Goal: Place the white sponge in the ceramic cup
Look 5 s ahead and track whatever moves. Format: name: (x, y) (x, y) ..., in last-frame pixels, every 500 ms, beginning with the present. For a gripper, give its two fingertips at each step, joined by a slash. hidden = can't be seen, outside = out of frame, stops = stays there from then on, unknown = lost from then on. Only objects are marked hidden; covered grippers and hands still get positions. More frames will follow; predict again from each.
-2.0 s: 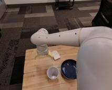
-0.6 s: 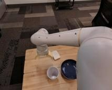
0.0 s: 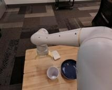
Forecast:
robot's right gripper: (38, 59)/(51, 57) (38, 59)/(51, 57) (38, 58)/(51, 57) (40, 56)/(53, 55) (42, 54)/(54, 52) (42, 55)/(54, 52) (42, 55)/(54, 52) (43, 55)/(55, 51) (46, 54)/(57, 50) stops

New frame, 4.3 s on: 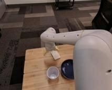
robot's right gripper: (46, 55)/(57, 50) (46, 55)/(57, 50) (46, 54)/(57, 50) (46, 55)/(57, 50) (47, 54)/(57, 50) (47, 54)/(57, 50) (48, 54)/(58, 50) (49, 54)/(59, 51) (52, 53)/(56, 52) (54, 52)/(54, 51) (53, 50)/(53, 50)

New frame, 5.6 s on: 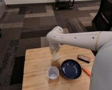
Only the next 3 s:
white sponge: (56, 56) (56, 56) (54, 58) (54, 62) (52, 68) (51, 71) (52, 71)
robot's right gripper: (54, 51)/(55, 51) (54, 51)/(55, 51) (52, 53)/(53, 53) (52, 56)/(52, 56) (49, 62)/(50, 61) (47, 64)/(48, 64) (49, 64)/(50, 64)

